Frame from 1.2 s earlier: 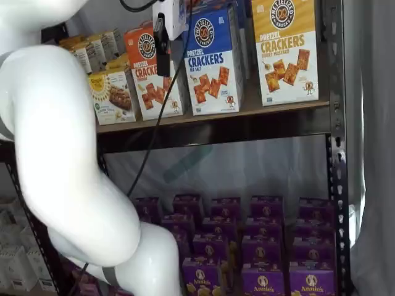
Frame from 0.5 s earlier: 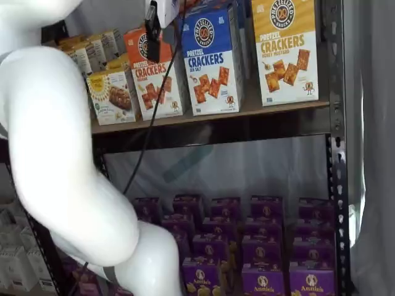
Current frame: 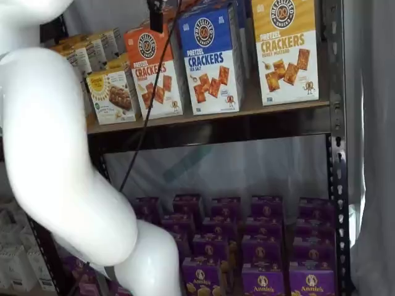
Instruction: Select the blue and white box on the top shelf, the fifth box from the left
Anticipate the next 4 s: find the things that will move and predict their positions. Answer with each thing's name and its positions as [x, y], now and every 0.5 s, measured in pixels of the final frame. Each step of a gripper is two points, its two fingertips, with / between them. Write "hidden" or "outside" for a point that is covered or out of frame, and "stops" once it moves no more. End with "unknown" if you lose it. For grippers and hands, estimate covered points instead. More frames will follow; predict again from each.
blue and white cracker box: [212, 62] [212, 62] [212, 62] [212, 62] [211, 62] [210, 63] [209, 63] [206, 62] [199, 62]
black two-finger gripper: [156, 30]/[160, 32] [173, 22]/[177, 24] [189, 24]/[192, 25] [197, 31]/[199, 32] [199, 39]/[202, 40] [198, 43]/[201, 43] [197, 44]/[200, 44] [194, 43]/[197, 42] [187, 41]/[190, 41]

